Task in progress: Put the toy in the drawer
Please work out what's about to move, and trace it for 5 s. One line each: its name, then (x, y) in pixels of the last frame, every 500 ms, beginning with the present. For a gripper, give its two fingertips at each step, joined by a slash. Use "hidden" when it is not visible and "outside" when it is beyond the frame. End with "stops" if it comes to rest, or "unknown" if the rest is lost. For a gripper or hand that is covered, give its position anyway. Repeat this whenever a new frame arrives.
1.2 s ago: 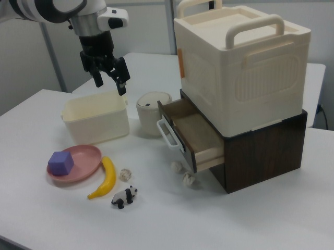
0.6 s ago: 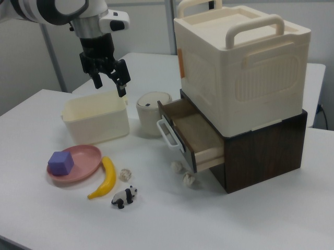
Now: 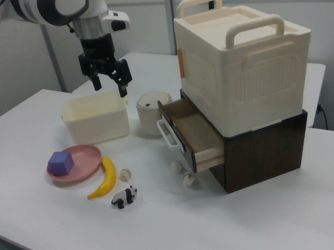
toy panda: (125, 197) (125, 197) (125, 197) (125, 197) (125, 197) (125, 197) (125, 196) (128, 170) (139, 126) (157, 101) (176, 104)
gripper: (124, 96)/(100, 90) (137, 113)/(105, 116) (144, 146)/(110, 149) (138, 170)/(114, 161) (134, 187)/(122, 172) (127, 200)/(118, 185) (124, 206)/(117, 195) (127, 194)/(122, 187) (133, 133)/(128, 125) (164, 96)/(161, 86) (186, 100)/(183, 90)

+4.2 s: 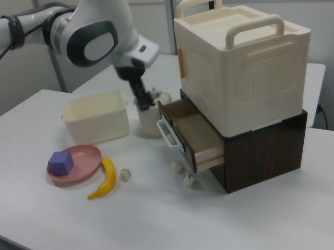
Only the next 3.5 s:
toy panda: (147, 99) (166, 103) (185, 106) (192, 119) (192, 136) stops
gripper: (148, 108)/(144, 98) (181, 95)/(178, 85) (189, 100)/(186, 89) (192, 105)/(189, 82) (190, 104)/(186, 82) (142, 100)/(130, 87) (123, 99)/(106, 91) (118, 97)/(99, 90)

